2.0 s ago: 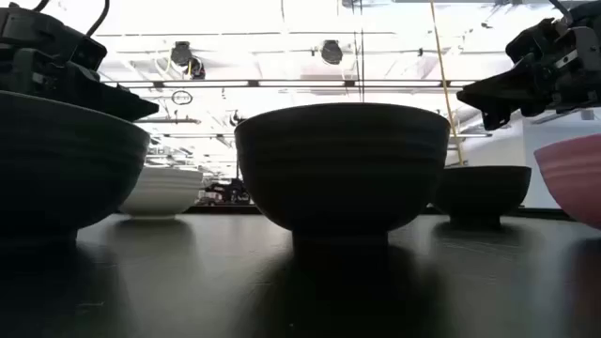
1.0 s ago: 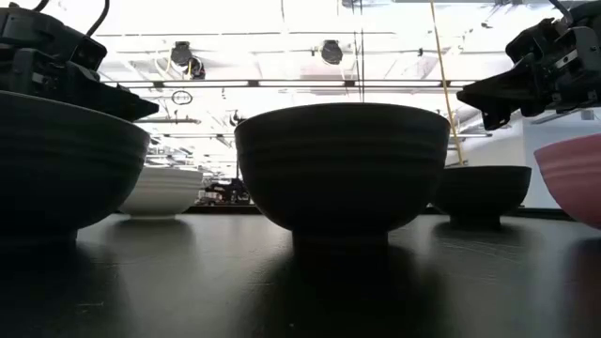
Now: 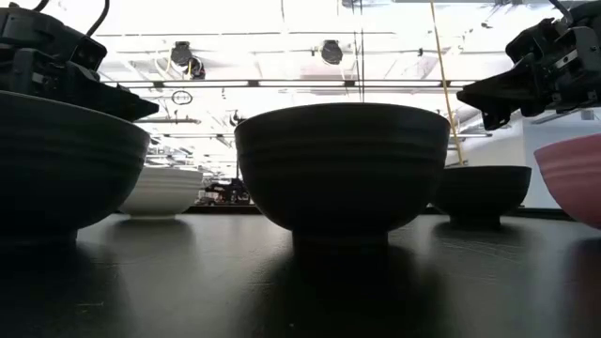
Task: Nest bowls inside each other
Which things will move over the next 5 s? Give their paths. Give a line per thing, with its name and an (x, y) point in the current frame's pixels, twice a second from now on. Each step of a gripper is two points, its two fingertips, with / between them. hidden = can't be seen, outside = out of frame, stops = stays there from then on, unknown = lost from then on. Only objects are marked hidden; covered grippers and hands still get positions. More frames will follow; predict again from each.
left gripper: (141, 100)/(159, 108) (141, 100)/(159, 108) (141, 100)/(159, 108) (141, 100)/(159, 108) (141, 91)/(159, 101) (142, 68)/(161, 85) (141, 45)/(160, 65) (142, 31)/(160, 51) (146, 33)/(162, 53) (141, 34)/(160, 54) (138, 37)/(159, 56)
right gripper: (456, 95)/(463, 88) (456, 95)/(463, 88) (456, 88)/(463, 81) (456, 81)/(463, 73) (456, 73)/(463, 64) (457, 62)/(464, 53) (452, 61)/(460, 53) (441, 71)/(447, 66) (436, 80)/(441, 78) (440, 92)/(443, 94) (450, 114)/(453, 119)

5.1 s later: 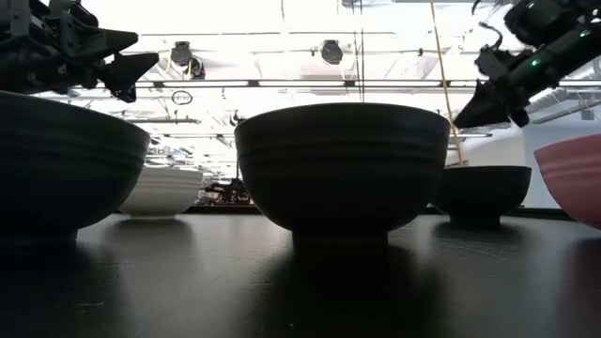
left gripper: (138, 38)/(159, 57) (139, 47)/(160, 68) (140, 52)/(161, 71) (140, 53)/(161, 73) (139, 55)/(161, 74) (139, 55)/(161, 75) (139, 55)/(161, 75) (139, 57)/(161, 76) stops
right gripper: (454, 122)/(457, 127) (459, 136)/(467, 142) (458, 152)/(468, 161) (471, 164)/(483, 171) (484, 175)/(498, 181) (492, 184)/(507, 189) (491, 188)/(508, 193) (493, 188)/(507, 193) (496, 188)/(506, 191) (499, 188)/(504, 190) (494, 186)/(500, 188)

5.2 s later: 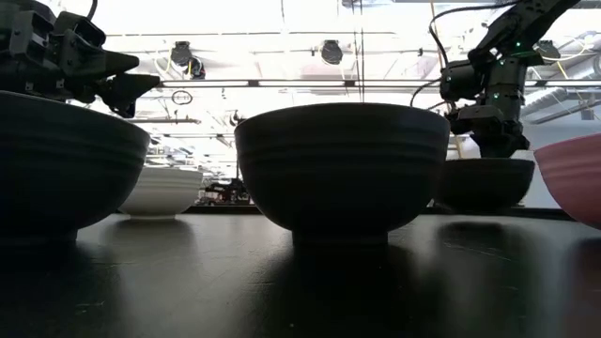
black bowl: (481, 186) (431, 124) (448, 79) (459, 71) (456, 64) (448, 63) (417, 72) (373, 76) (353, 81) (342, 94) (337, 106)
right gripper: (492, 186)/(498, 188) (438, 125)/(442, 128) (451, 82)/(454, 84) (466, 82)/(470, 84) (463, 78)/(466, 80) (455, 77)/(458, 79) (425, 85)/(428, 88) (383, 90)/(385, 93) (366, 93)/(369, 96) (356, 103)/(359, 106) (350, 113)/(354, 115)

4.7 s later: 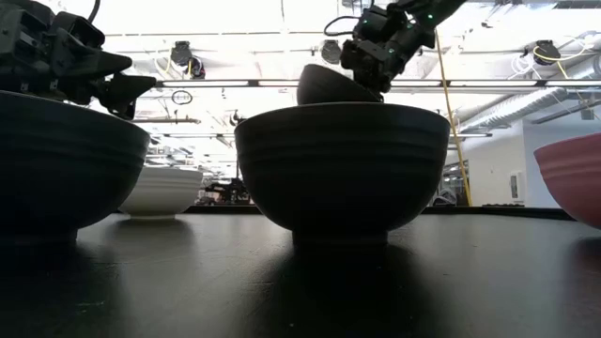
black bowl: (339, 100) (335, 111) hidden (334, 115) hidden hidden hidden hidden hidden hidden hidden
left gripper: (132, 62)/(157, 82) (132, 65)/(157, 84) (131, 67)/(156, 85) (131, 69)/(155, 88) (131, 73)/(155, 92) (131, 75)/(155, 93) stops
right gripper: (353, 107)/(357, 110) (348, 116)/(352, 118) (346, 127)/(350, 129) (345, 122)/(350, 124) (338, 145)/(343, 147) (336, 163)/(340, 165) (338, 167)/(343, 169) (340, 171)/(345, 173) (339, 173)/(347, 176) (335, 174)/(351, 177) (332, 139)/(344, 142)

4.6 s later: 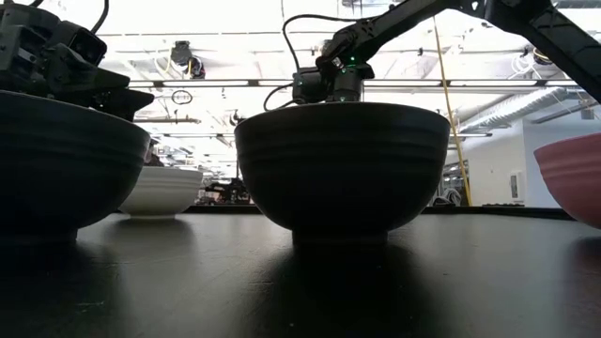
left gripper: (130, 81)/(154, 98) (130, 79)/(154, 96) (130, 76)/(155, 94) (131, 70)/(155, 90) (131, 67)/(155, 87) (130, 67)/(155, 87) (130, 67)/(154, 87) (132, 65)/(155, 86) (146, 59)/(162, 77) (161, 52)/(168, 69) (174, 63)/(177, 76)
right gripper: (334, 174)/(351, 177) (331, 130)/(342, 133) (328, 86)/(332, 90) (349, 42)/(353, 25) (401, 26)/(408, 11) (441, 13)/(452, 2) (476, 27)/(489, 10) (493, 33)/(507, 18) (493, 38)/(507, 25) (493, 44)/(507, 31) (494, 45)/(508, 33)

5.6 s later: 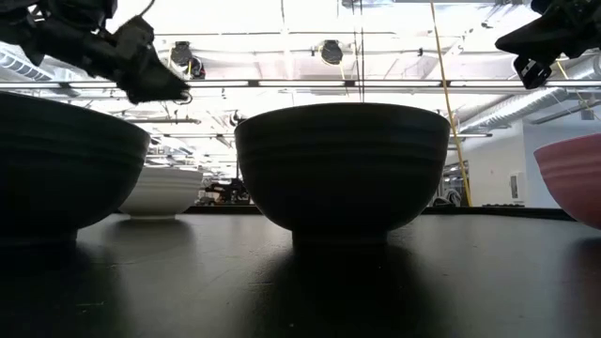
white bowl: (154, 192) (154, 192) (154, 192) (154, 192) (154, 192) (154, 192) (154, 192) (154, 192) (160, 192) (175, 173) (193, 149)
left gripper: (189, 88)/(188, 98) (182, 119)/(174, 126) (181, 133)/(172, 139) (155, 158)/(146, 163) (156, 157)/(146, 164) (153, 163)/(144, 169) (151, 182)/(142, 185) (152, 189)/(143, 191) (148, 189)/(142, 190) (162, 173)/(157, 174) (181, 153)/(177, 155)

